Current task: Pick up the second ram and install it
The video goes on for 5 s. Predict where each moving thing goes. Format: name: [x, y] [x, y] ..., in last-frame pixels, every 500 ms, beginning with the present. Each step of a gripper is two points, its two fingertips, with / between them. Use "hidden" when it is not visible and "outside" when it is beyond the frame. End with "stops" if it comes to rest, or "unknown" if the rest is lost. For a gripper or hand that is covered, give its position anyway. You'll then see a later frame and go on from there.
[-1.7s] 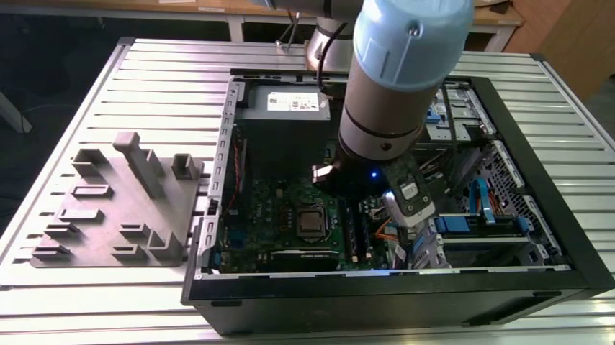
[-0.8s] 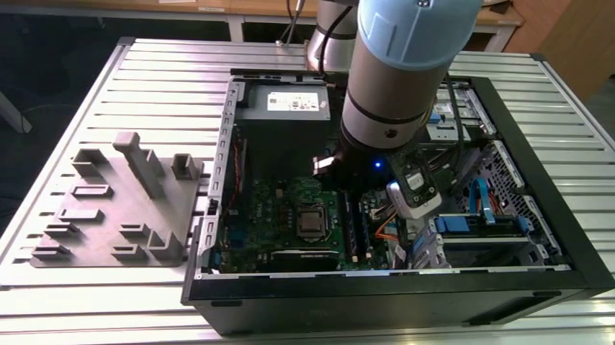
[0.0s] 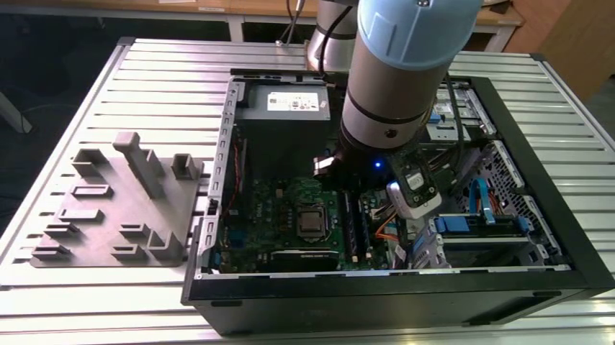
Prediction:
gripper: [357, 202]/[355, 202] [356, 202]/[356, 202] [356, 203]/[356, 203] [356, 203]/[356, 203] [355, 200]/[355, 200] [354, 194]/[354, 194] stops

